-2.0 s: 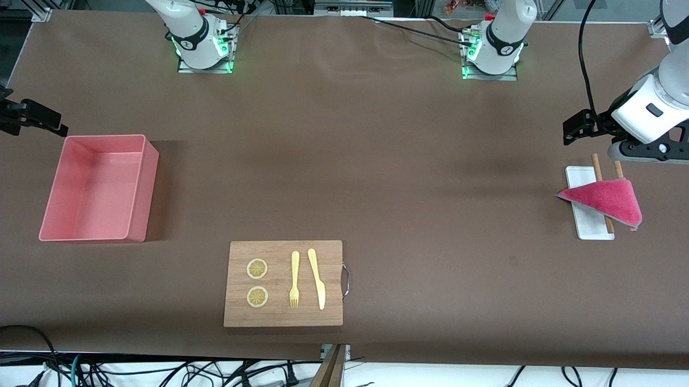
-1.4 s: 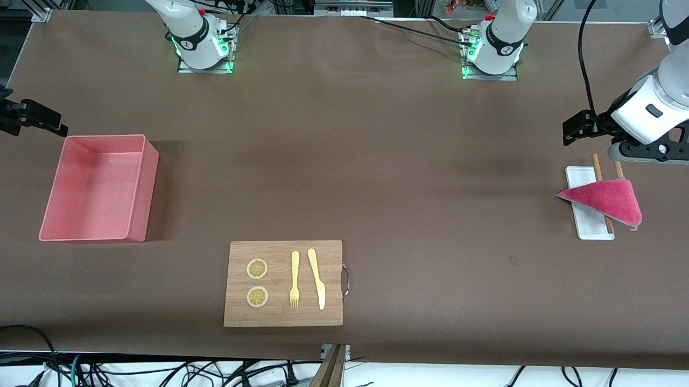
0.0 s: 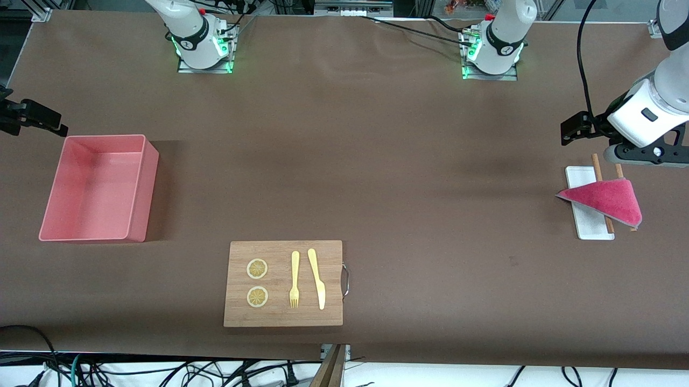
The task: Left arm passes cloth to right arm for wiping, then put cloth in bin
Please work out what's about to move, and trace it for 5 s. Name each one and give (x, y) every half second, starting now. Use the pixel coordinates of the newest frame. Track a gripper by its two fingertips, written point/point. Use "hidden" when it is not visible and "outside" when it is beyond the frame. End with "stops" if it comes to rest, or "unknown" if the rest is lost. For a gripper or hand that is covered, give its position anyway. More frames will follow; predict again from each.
robot's left gripper: (564, 141)/(608, 143) (575, 130)/(617, 143) (606, 125)/(638, 153) (625, 163)/(647, 193) (637, 198)/(646, 217) (641, 210)/(649, 230) (642, 222)/(649, 239) (640, 224)/(647, 239) (637, 224)/(643, 238) (633, 221)/(637, 233) (632, 224)/(633, 224)
robot's right gripper: (20, 131)/(64, 133) (20, 131)/(64, 133) (20, 131)/(64, 133) (20, 131)/(65, 133) (21, 131)/(65, 133) (22, 132)/(66, 133) (39, 139)/(82, 139) (43, 141)/(86, 140) stops

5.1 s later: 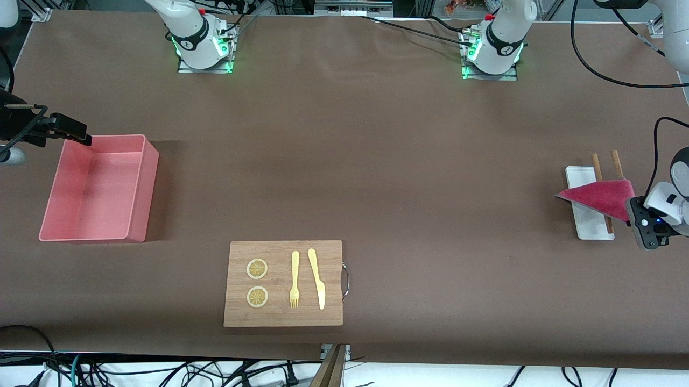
pink cloth: (606, 200) (606, 200) (584, 194) (538, 181) (457, 162) (410, 162) (370, 164) (344, 169) (351, 163) (356, 158) (359, 153)
robot's left gripper: (632, 224)/(632, 224) (628, 222)/(628, 222) (620, 185)/(620, 185) (578, 145)/(579, 146) (481, 132)/(481, 132) (426, 121)/(426, 122) (370, 129)/(370, 129) (358, 132)/(358, 132) (356, 122)/(356, 122) (361, 115)/(361, 116) (366, 104)/(366, 104)
robot's right gripper: (46, 143)/(89, 142) (52, 146)/(94, 145) (74, 151)/(114, 150) (122, 164)/(158, 169) (171, 176)/(203, 187) (215, 187)/(243, 203) (259, 186)/(284, 205) (271, 191)/(295, 210) (284, 198)/(307, 216) (302, 191)/(324, 210) (316, 186)/(337, 206)

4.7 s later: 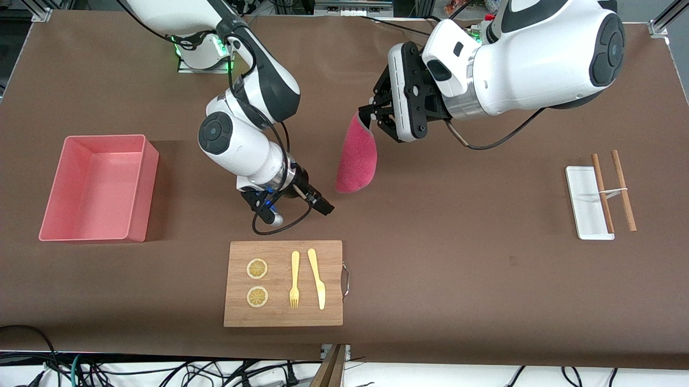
pink cloth: (357, 156) (360, 151) (362, 146) (350, 159) (332, 182) (319, 191) (316, 176) (302, 171) (251, 178) (211, 184) (217, 183)
robot's left gripper: (363, 110)/(363, 111) (367, 104)/(367, 105) (367, 104)/(367, 105) (367, 104)/(367, 105) (367, 103)/(367, 107) (391, 88)/(397, 127) (452, 118)/(470, 159) (497, 163)/(529, 194) (533, 185)/(573, 207) (571, 199)/(622, 217) (601, 195)/(657, 205)
robot's right gripper: (309, 190)/(330, 209) (324, 180)/(345, 200) (341, 170)/(359, 187) (348, 175)/(350, 178) (339, 183)/(340, 183) (315, 183)/(316, 183) (296, 176)/(296, 176) (273, 171)/(273, 172) (215, 189)/(216, 189) (165, 195)/(165, 195) (197, 198)/(198, 198)

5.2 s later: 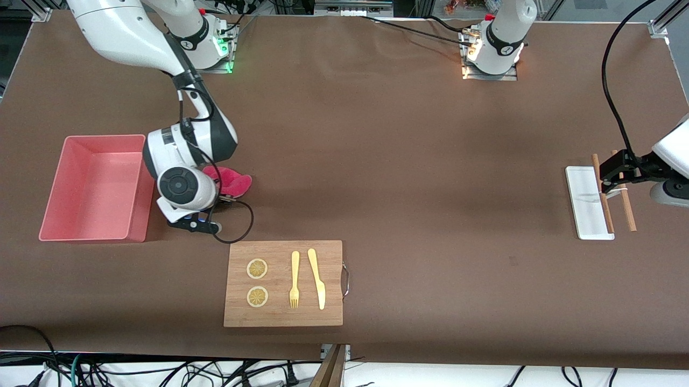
pink cloth: (227, 182) (258, 185) (281, 189) (304, 193) (288, 193) (257, 196) (224, 198) (198, 198) (145, 181) (116, 174) (98, 172)
robot's left gripper: (605, 189)/(660, 197) (598, 162)/(649, 169) (591, 141)/(638, 148) (592, 135)/(638, 142) (593, 138)/(641, 145) (587, 137)/(635, 145) stops
robot's right gripper: (212, 198)/(213, 198) (247, 201)/(248, 201) (280, 207)/(280, 208) (301, 204)/(302, 205) (266, 202)/(267, 202) (223, 203)/(224, 203) (190, 207)/(191, 207) (173, 203)/(173, 203) (121, 177)/(122, 177) (54, 159)/(55, 159) (47, 158)/(48, 158)

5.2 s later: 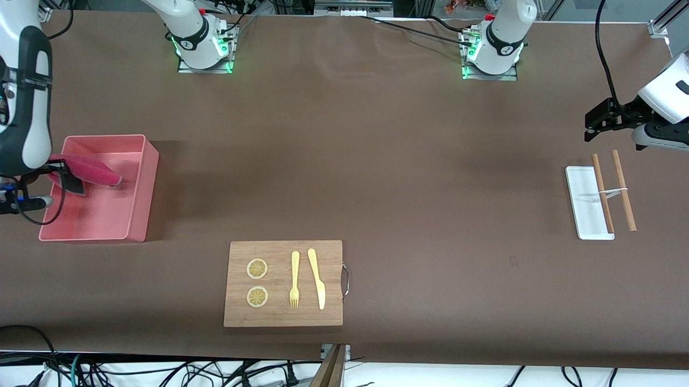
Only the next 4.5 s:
pink cloth: (89, 171) (102, 176) (110, 180) stops
robot's right gripper: (60, 165)/(61, 165) (83, 176)/(84, 176) (107, 190)/(107, 190) (103, 193)/(112, 192) (65, 194)/(98, 189) (64, 180)/(100, 176) (76, 155)/(114, 156) (43, 129)/(89, 129) (42, 117)/(89, 119) (48, 117)/(93, 119)

